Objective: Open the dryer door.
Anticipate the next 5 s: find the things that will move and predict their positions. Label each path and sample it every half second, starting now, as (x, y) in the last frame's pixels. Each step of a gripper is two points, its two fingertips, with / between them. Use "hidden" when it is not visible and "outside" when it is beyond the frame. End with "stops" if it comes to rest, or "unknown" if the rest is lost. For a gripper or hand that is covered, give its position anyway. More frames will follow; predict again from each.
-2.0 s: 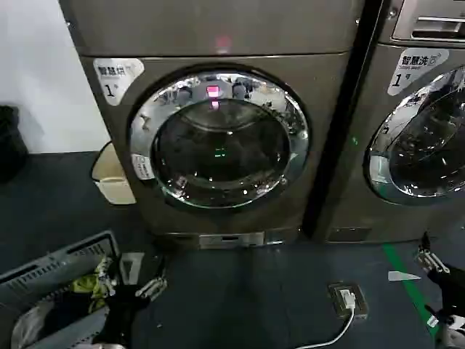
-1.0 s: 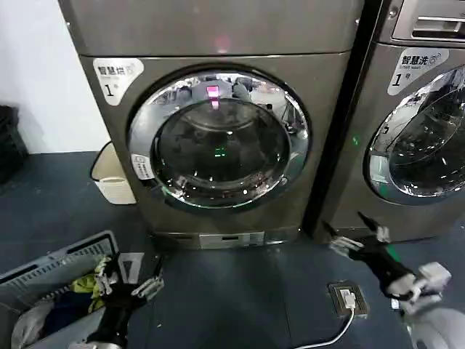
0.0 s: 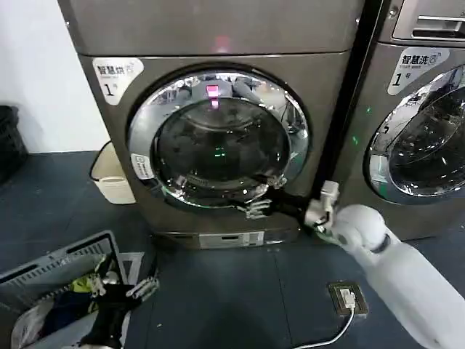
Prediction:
round chrome-rimmed glass dryer door: (219, 140) (219, 140) (219, 140) (219, 140) (219, 140) (218, 140) (217, 143) (216, 145) (217, 158) (219, 174) (221, 190)
left gripper: (110, 254)/(155, 256) (110, 254)/(155, 255) (111, 253)/(155, 254) (111, 252)/(155, 254) (111, 252)/(155, 254) (107, 251)/(151, 251) (97, 248)/(142, 246) (86, 245)/(133, 240) (93, 234)/(136, 234) (103, 220)/(141, 228) (114, 207)/(146, 222)
right gripper: (229, 202)/(250, 177) (203, 199)/(221, 173) (175, 193)/(195, 168) (150, 188)/(171, 163) (140, 188)/(160, 162) (132, 192)/(153, 164) (129, 201)/(149, 170) (126, 210)/(145, 177) (138, 243)/(151, 200) (155, 282)/(160, 228) (172, 321)/(169, 256)

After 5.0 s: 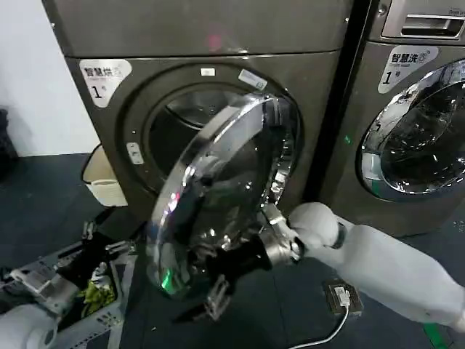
round chrome-rimmed glass dryer door: (221, 190) (240, 200) (254, 206) (292, 222) (312, 224) (351, 225) (377, 222) (387, 219) (392, 210) (396, 199) (396, 187)
left gripper: (114, 207)/(146, 222) (150, 207)/(178, 238) (185, 209)/(211, 252) (216, 215)/(244, 255) (252, 219)/(275, 264) (288, 224)/(311, 272) (321, 222)/(345, 270) (352, 215)/(377, 263) (374, 206)/(397, 253) (393, 196)/(414, 242) (391, 182)/(411, 225)
right gripper: (172, 321)/(169, 256) (215, 324)/(214, 258) (287, 263)/(298, 223) (355, 231)/(376, 209) outside outside outside outside outside outside outside

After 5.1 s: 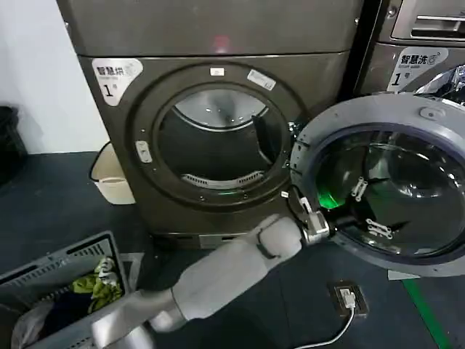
round chrome-rimmed glass dryer door: (396, 185) (395, 177) (393, 171) stops
left gripper: (390, 179)/(410, 222) (376, 172)/(399, 210) (361, 169)/(395, 201) (353, 178)/(381, 214) (344, 187)/(368, 228) (295, 199)/(318, 238) (235, 209)/(260, 243) (167, 210)/(195, 231) (89, 222)/(119, 227) (74, 247)/(103, 261) (60, 272)/(88, 296)

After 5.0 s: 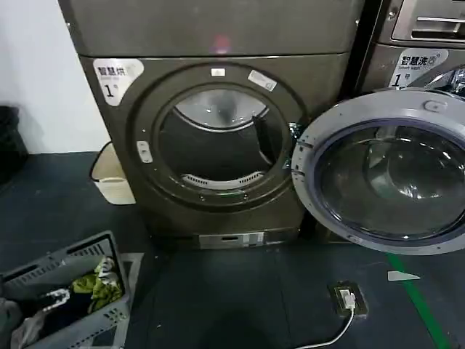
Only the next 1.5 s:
left gripper: (60, 272)/(88, 296) (62, 281)/(89, 301) (62, 281)/(88, 300) (64, 285)/(86, 298)

